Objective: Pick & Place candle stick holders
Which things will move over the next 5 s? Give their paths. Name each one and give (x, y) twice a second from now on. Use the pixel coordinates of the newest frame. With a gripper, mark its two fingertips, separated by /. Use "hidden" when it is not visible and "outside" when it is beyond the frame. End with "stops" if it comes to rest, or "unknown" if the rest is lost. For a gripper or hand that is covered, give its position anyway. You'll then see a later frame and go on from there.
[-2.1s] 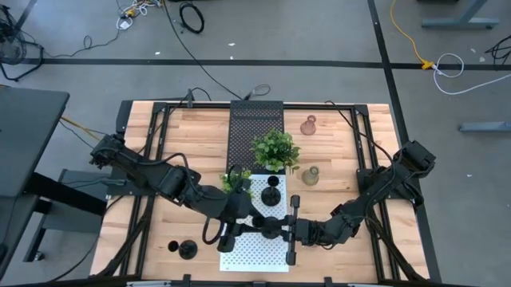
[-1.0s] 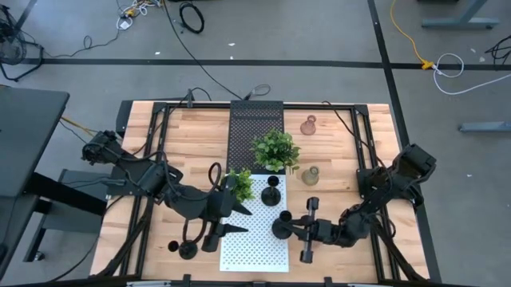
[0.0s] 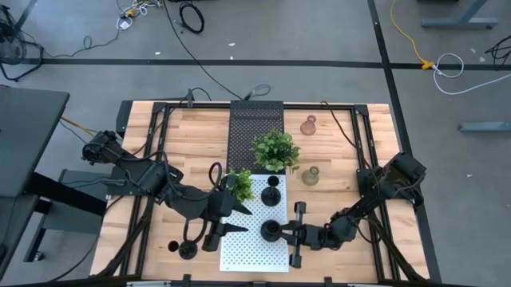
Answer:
robot's left gripper: (252, 215)/(249, 229) (251, 215)/(248, 230) (251, 215)/(248, 230) (251, 215)/(248, 229) (251, 215)/(248, 230) (251, 215)/(248, 229) (251, 215)/(248, 229) (251, 215)/(248, 229) (240, 220)/(239, 234) (199, 244)/(198, 259) (178, 259)/(177, 274)
robot's right gripper: (269, 229)/(269, 229) (271, 227)/(271, 227) (271, 226)/(271, 226) (270, 223)/(270, 223) (270, 223)/(270, 223) (269, 224)/(270, 221) (269, 226)/(270, 221) (272, 230)/(274, 216) (280, 229)/(284, 216) (284, 229)/(289, 216) (285, 229)/(289, 217)

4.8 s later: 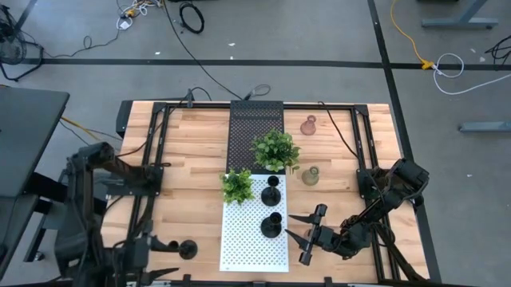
robot's left gripper: (181, 253)/(180, 269) (177, 259)/(179, 273) (172, 263)/(174, 273) (168, 253)/(170, 260) (174, 249)/(177, 255) (178, 247)/(181, 252) (176, 248)/(180, 253) (177, 239)/(181, 243) (180, 241)/(180, 241) (185, 242)/(185, 242) (192, 252)/(192, 252)
robot's right gripper: (285, 229)/(289, 216) (285, 230)/(290, 217) (286, 232)/(291, 218) (286, 232)/(290, 219) (286, 233)/(290, 220) (286, 235)/(290, 222) (286, 237)/(289, 223) stops

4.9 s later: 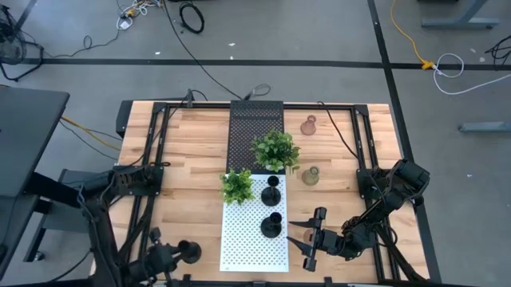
black metal candlestick holder: (189, 251) (199, 262) (228, 261) (249, 266) (257, 261) (257, 261) (258, 261) (259, 259) (259, 258) (265, 257) (272, 257)
robot's left gripper: (191, 248)/(191, 248) (203, 263)/(203, 263) (233, 263)/(233, 263) (256, 267)/(256, 267) (262, 264)/(262, 264) (262, 264)/(262, 264) (263, 263)/(263, 263) (263, 262)/(263, 263) (262, 261)/(261, 269) (252, 261)/(251, 274) (242, 257)/(242, 270)
robot's right gripper: (286, 237)/(289, 223) (287, 245)/(288, 231) (278, 258)/(280, 243) (271, 268)/(270, 253) (264, 264)/(264, 251) (261, 268)/(260, 254) (256, 267)/(255, 255) (257, 262)/(257, 261) (257, 261)/(257, 261) (264, 261)/(264, 261) (272, 262)/(272, 262)

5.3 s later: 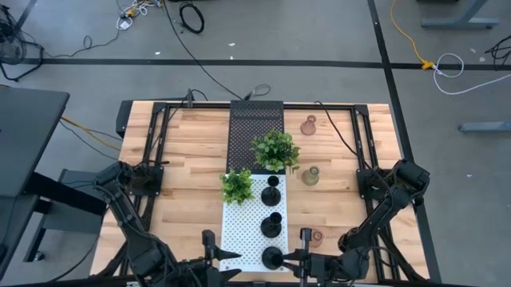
robot's right gripper: (273, 260)/(273, 260) (274, 257)/(274, 257) (273, 258)/(273, 257) (271, 257)/(271, 255) (271, 258)/(271, 255) (271, 261)/(271, 255) (272, 262)/(273, 252) (272, 262)/(274, 250) (286, 252)/(290, 240) (302, 253)/(307, 242) (310, 253)/(314, 242)

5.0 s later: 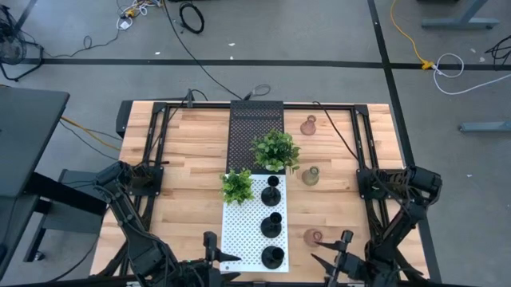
robot's left gripper: (241, 258)/(241, 272) (240, 257)/(240, 270) (240, 257)/(240, 270) (240, 258)/(240, 271) (240, 258)/(239, 271) (239, 257)/(239, 270) (242, 254)/(241, 267) (242, 243)/(243, 255) (245, 230)/(246, 242) stops
robot's right gripper: (310, 253)/(314, 242) (310, 247)/(313, 237) (308, 245)/(311, 235) (307, 238)/(309, 231) (300, 222)/(301, 219) (318, 234)/(318, 232) (321, 236)/(321, 235) (323, 236)/(324, 233) (317, 231)/(321, 222) (314, 233)/(317, 227) (316, 231)/(317, 230)

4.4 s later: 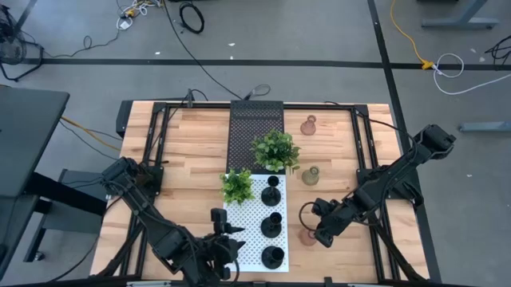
pink glass candlestick holder: (309, 236) (310, 235) (310, 234) (309, 229) (309, 216) (306, 198) (302, 170) (295, 150) (275, 141) (271, 140) (270, 136)
robot's left gripper: (245, 228)/(246, 240) (245, 228)/(245, 240) (245, 228)/(245, 240) (245, 228)/(246, 240) (245, 229)/(246, 240) (244, 233)/(245, 246) (206, 160)/(210, 172) (207, 138)/(209, 150) (236, 126)/(237, 136) (248, 121)/(250, 131) (259, 125)/(261, 143)
robot's right gripper: (314, 234)/(317, 227) (315, 231)/(316, 229) (315, 230)/(315, 229) (315, 226)/(315, 226) (318, 215)/(318, 215) (316, 197)/(316, 197) (316, 172)/(316, 172) (308, 148)/(308, 148) (290, 139)/(290, 139) (284, 136)/(284, 136) (284, 133)/(284, 133)

